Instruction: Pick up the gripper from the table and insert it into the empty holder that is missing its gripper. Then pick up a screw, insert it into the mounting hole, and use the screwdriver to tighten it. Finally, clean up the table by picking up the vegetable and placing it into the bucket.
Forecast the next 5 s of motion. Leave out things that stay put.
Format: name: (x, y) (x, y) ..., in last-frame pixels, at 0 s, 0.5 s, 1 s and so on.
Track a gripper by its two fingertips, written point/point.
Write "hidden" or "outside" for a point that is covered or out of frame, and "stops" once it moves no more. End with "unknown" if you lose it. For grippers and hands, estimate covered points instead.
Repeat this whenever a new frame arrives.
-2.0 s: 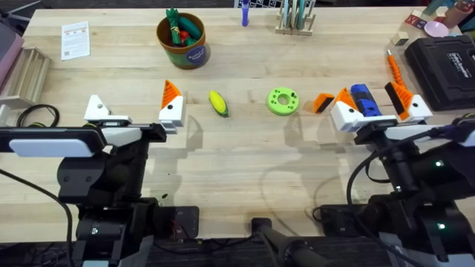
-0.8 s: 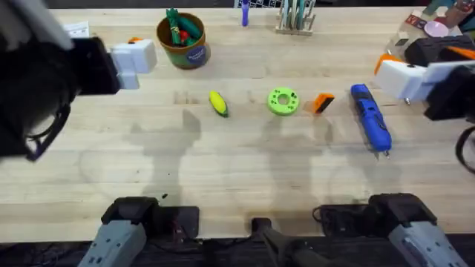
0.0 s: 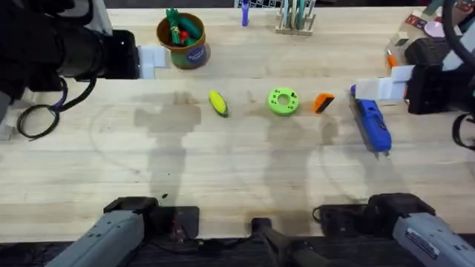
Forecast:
left gripper: (89, 65)/(154, 62) (162, 74)/(217, 76) (181, 89)/(227, 87) (200, 104)/(237, 99) (197, 96)/(229, 91) (194, 87)/(222, 83) (188, 76)/(221, 73) (181, 59)/(231, 60) (164, 44)/(232, 48) (111, 35)/(199, 41) (83, 38)/(168, 32)

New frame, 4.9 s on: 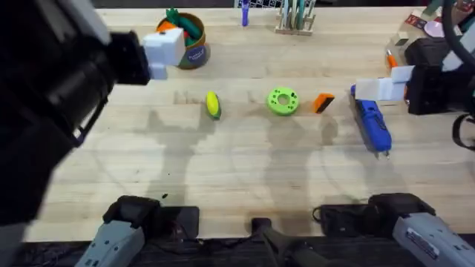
left gripper: (78, 31)/(165, 22) (103, 63)/(184, 66) (136, 81)/(207, 97) (164, 91)/(227, 121) (179, 95)/(237, 133) (184, 97)/(240, 138) stops
right gripper: (369, 88)/(421, 85) (369, 88)/(421, 85) (369, 88)/(421, 85) (369, 88)/(421, 85) (369, 88)/(421, 85) (369, 88)/(421, 85) (369, 88)/(421, 85) (369, 88)/(421, 85) (350, 89)/(399, 86) (315, 96)/(355, 90) (311, 96)/(354, 98)

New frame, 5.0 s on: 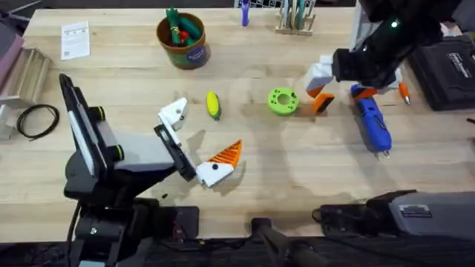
orange gripper fingertip: (324, 103) (322, 103) (322, 103) (322, 103) (322, 103) (318, 98) (303, 76) (271, 74) (247, 90) (231, 101) (216, 106)
right gripper: (311, 96)/(354, 98) (307, 94)/(349, 96) (306, 101)/(344, 103) (309, 100)/(343, 101) (317, 99)/(334, 101) (319, 95)/(326, 97) (306, 73)/(311, 79) (279, 72)/(284, 80) (259, 87)/(265, 95) (245, 95)/(251, 103) (229, 98)/(235, 106)

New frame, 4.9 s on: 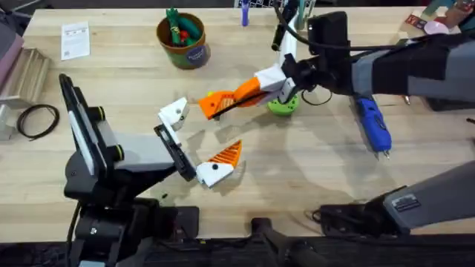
orange gripper fingertip: (217, 105) (210, 111) (203, 115) (201, 115) (198, 116) (195, 114) (191, 114) (188, 114) (186, 113) stops
right gripper: (231, 97)/(237, 105) (223, 102)/(230, 110) (217, 106)/(224, 114) (215, 105)/(221, 114) (212, 105)/(219, 114) (207, 103)/(214, 112) (203, 103)/(209, 112) (199, 103)/(205, 112) (196, 102)/(203, 111) (194, 101)/(201, 110) (193, 100)/(200, 109)

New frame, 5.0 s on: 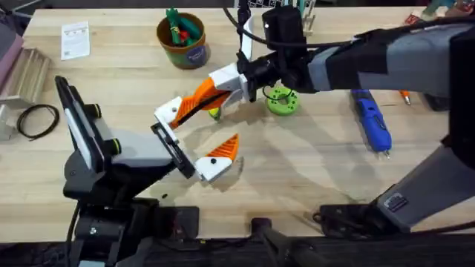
left gripper: (180, 96)/(237, 133) (178, 96)/(236, 131) (179, 96)/(237, 132) (180, 97)/(237, 133) (180, 97)/(237, 132) (178, 96)/(236, 131) (204, 102)/(239, 138) (215, 105)/(240, 140) stops
right gripper: (193, 100)/(200, 109) (190, 99)/(197, 108) (191, 100)/(198, 109) (193, 101)/(199, 110) (192, 102)/(198, 111) (190, 101)/(197, 110) (190, 101)/(207, 116) (236, 91)/(263, 102) (281, 79)/(318, 83) (273, 85)/(304, 93) (276, 89)/(302, 96)

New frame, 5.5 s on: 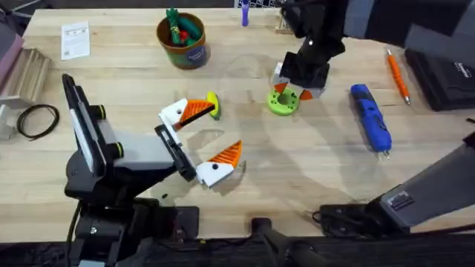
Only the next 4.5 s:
small black screw: (293, 95) (293, 95) (293, 95) (292, 91) (296, 73) (292, 55) (270, 42) hidden hidden hidden
right gripper: (280, 93)/(300, 99) (283, 94)/(297, 98) (287, 94)/(295, 97) (289, 90)/(293, 92) (293, 72)/(297, 73) (290, 53)/(295, 54) (250, 50)/(254, 52) (194, 85)/(198, 87) (186, 98)/(191, 99) (179, 110)/(183, 111)

